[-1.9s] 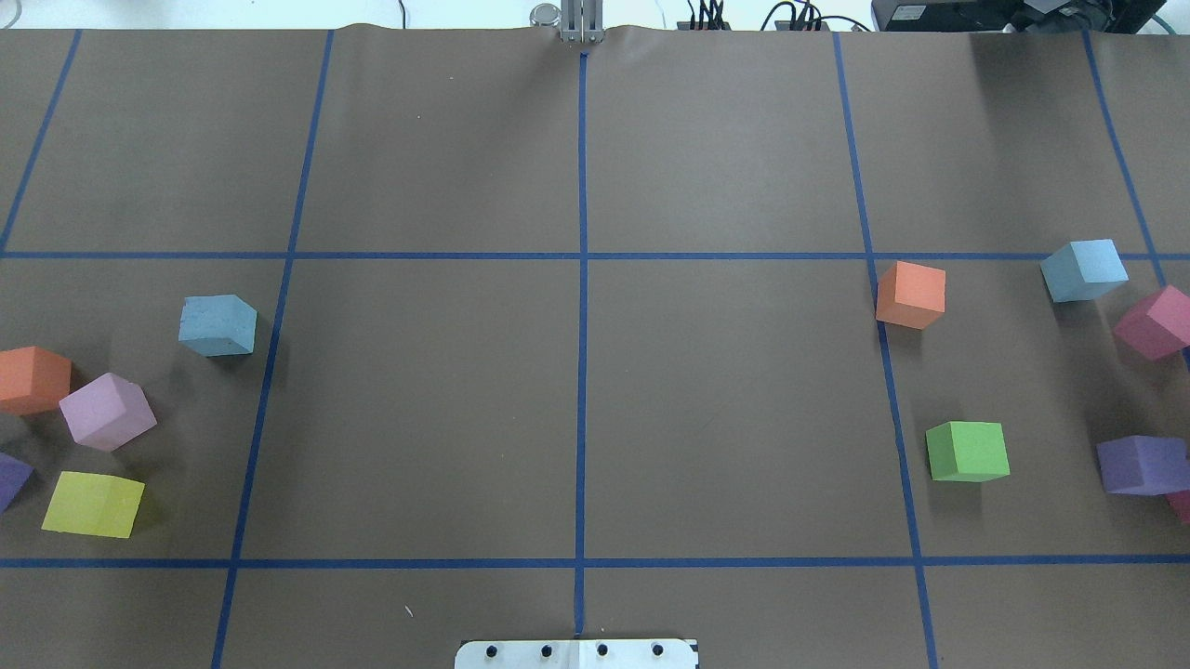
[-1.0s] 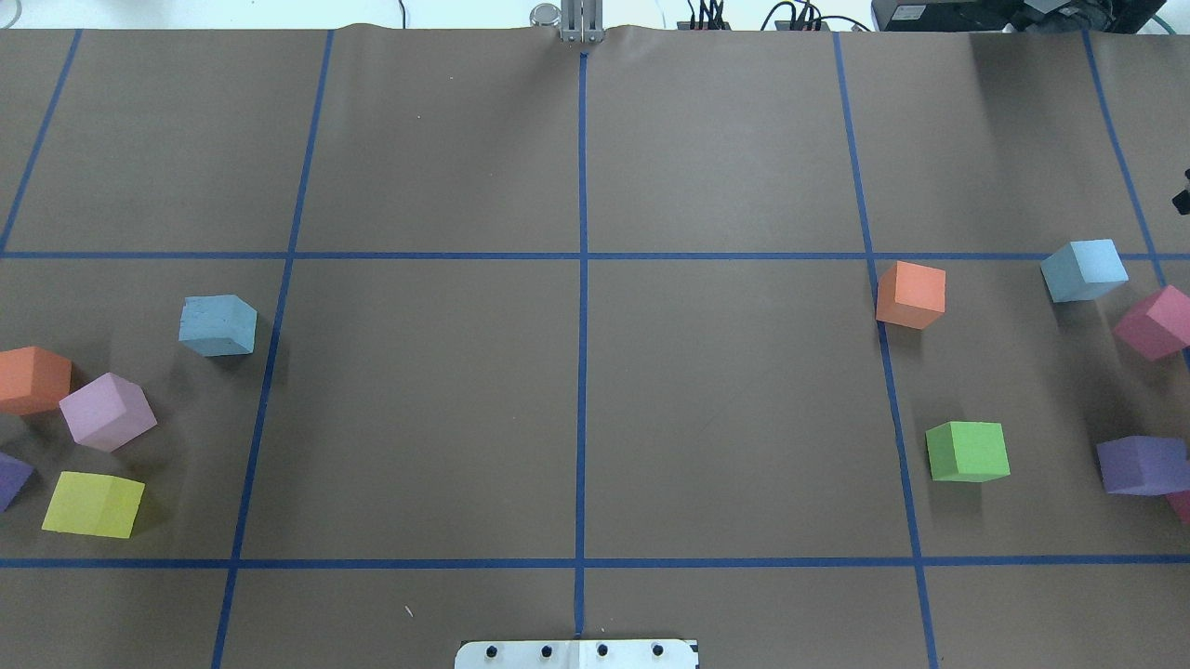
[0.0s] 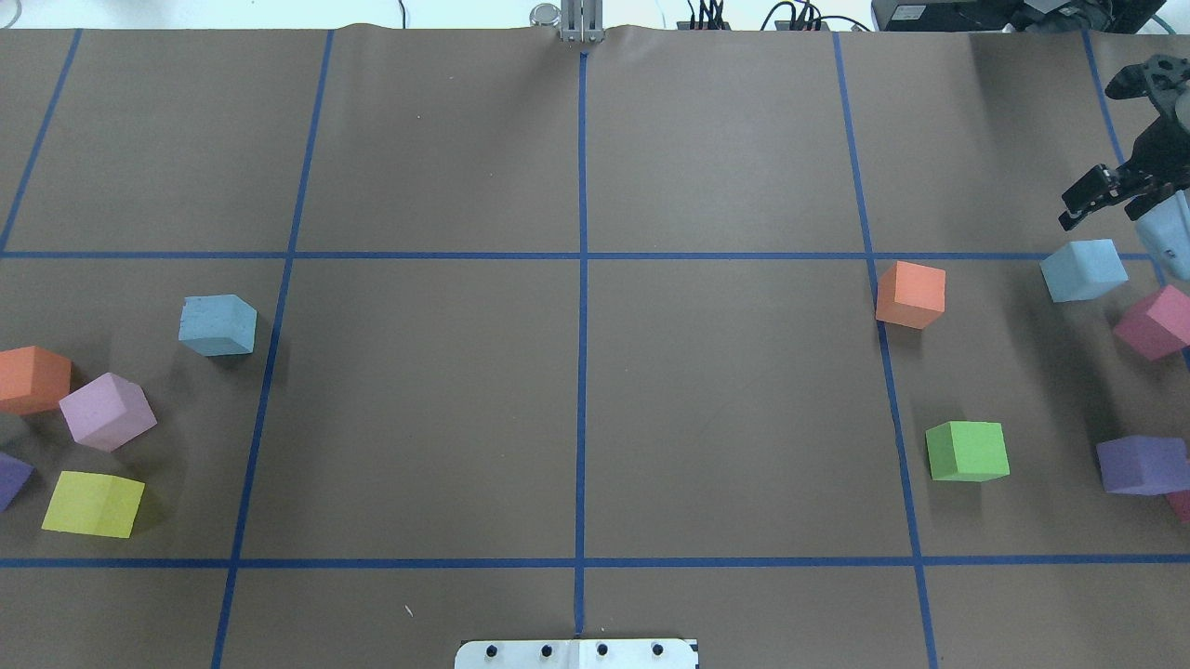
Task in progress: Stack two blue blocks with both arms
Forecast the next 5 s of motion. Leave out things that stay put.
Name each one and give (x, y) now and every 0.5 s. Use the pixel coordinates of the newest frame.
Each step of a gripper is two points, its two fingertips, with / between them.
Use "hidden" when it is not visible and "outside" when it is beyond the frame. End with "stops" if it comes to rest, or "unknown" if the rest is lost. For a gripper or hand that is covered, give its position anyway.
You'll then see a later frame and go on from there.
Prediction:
light blue block: (1084, 271) (1084, 271) (1084, 271) (1084, 271) (1083, 271) (1063, 257) (1014, 220) (897, 206) (755, 243) (684, 283) (624, 311)
robot's left gripper: outside outside outside outside outside outside outside (25, 209)/(103, 205) (134, 246)/(204, 238) (179, 274)/(243, 262) (196, 300)/(260, 287)
robot's right gripper: (1067, 227)/(1128, 217) (1066, 245)/(1128, 233) (1066, 260)/(1126, 248) (1059, 271)/(1118, 259) (1057, 274)/(1105, 265) (1039, 264)/(1077, 256) (993, 211)/(1035, 206) (856, 208)/(905, 211) (722, 239)/(771, 247) (649, 286)/(697, 295) (603, 308)/(650, 315)

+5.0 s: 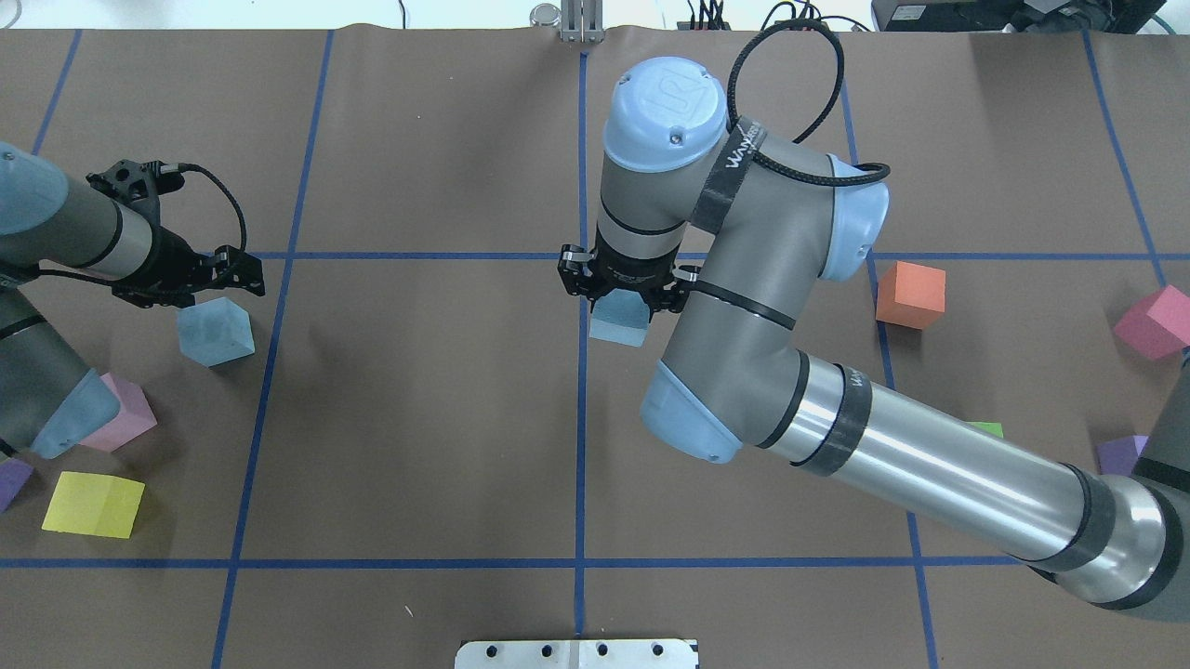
light blue block: (621, 312) (604, 311) (600, 312) (597, 314) (593, 315) (590, 318) (587, 324) (585, 331) stops
robot's left gripper: (195, 301)/(259, 288) (179, 316)/(245, 302) (174, 316)/(244, 302) (157, 315)/(232, 299) (144, 321)/(220, 304) (143, 327)/(219, 309) (148, 330)/(222, 311) (152, 334)/(225, 312) (151, 337)/(224, 315) (152, 339)/(225, 317) (177, 347)/(245, 323)
robot's right gripper: (601, 307)/(647, 315) (582, 306)/(627, 313) (581, 307)/(626, 315) (582, 306)/(627, 314) (583, 305)/(626, 312) (564, 323)/(607, 328) (562, 331)/(605, 334) (563, 332)/(607, 333) (555, 333)/(620, 332) (550, 323)/(621, 322) (597, 269)/(673, 265)

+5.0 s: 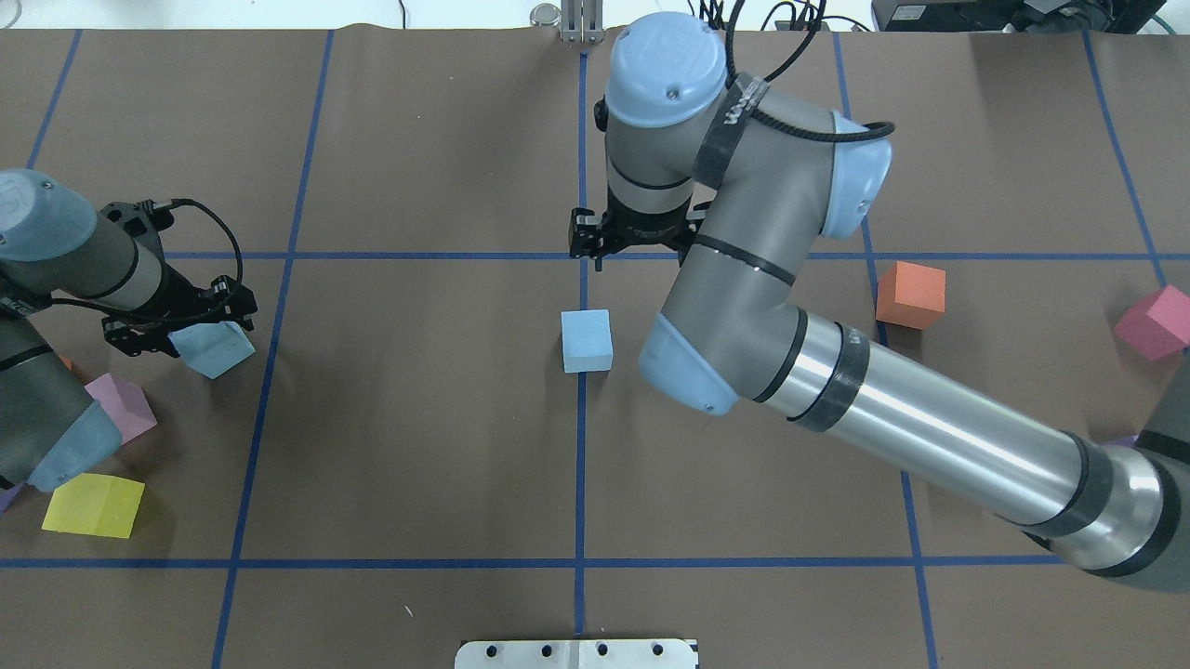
light blue block: (210, 340) (225, 336) (241, 331) (294, 321) (378, 308) (463, 294) (551, 305) (587, 305) (581, 308) (584, 318) (584, 326)
robot's left gripper: (178, 348)/(245, 324) (188, 351)/(252, 329) (208, 346)/(252, 331) (270, 314)/(315, 302) (379, 283)/(428, 279) (487, 297)/(536, 294) (552, 304)/(599, 301) (561, 304)/(606, 301) (553, 308)/(598, 306) (557, 320)/(601, 317) (557, 326)/(601, 323)
robot's right gripper: (601, 266)/(677, 261) (719, 195)/(797, 191) (906, 132)/(983, 125) (1045, 98)/(1126, 86) (1152, 115)/outside outside outside stops

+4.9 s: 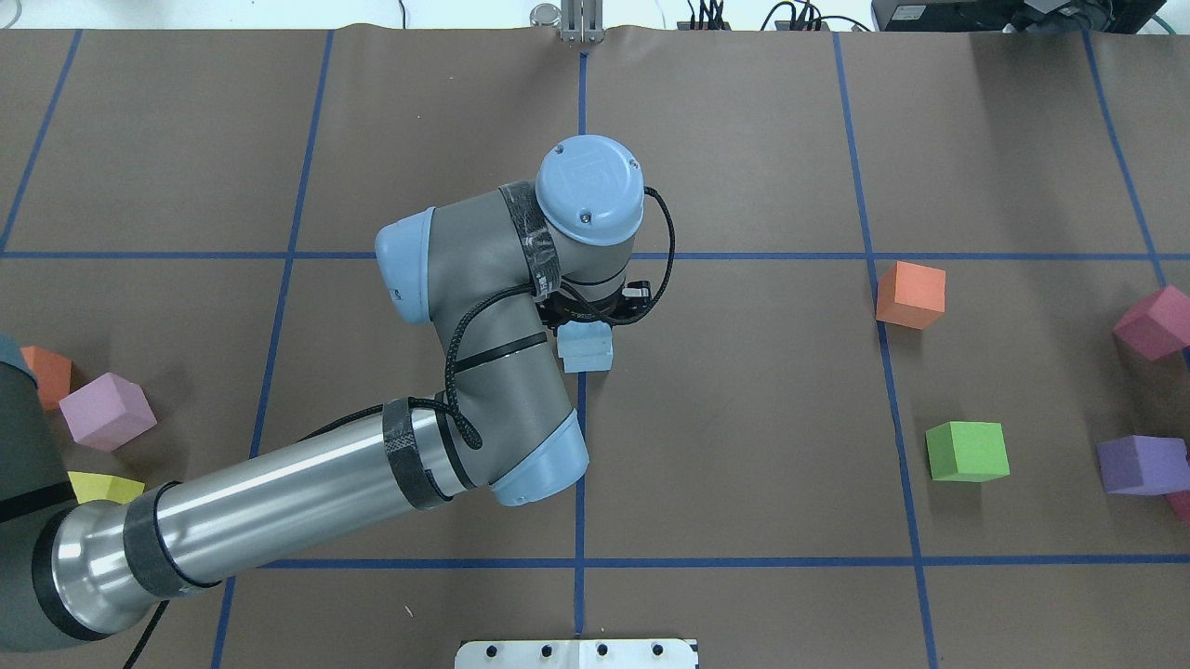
robot's left gripper: (557, 325)/(601, 323) (558, 327)/(602, 325) (553, 329)/(607, 327) (545, 318)/(619, 317) (426, 247)/(510, 251) (167, 126)/(253, 142) outside outside outside outside outside

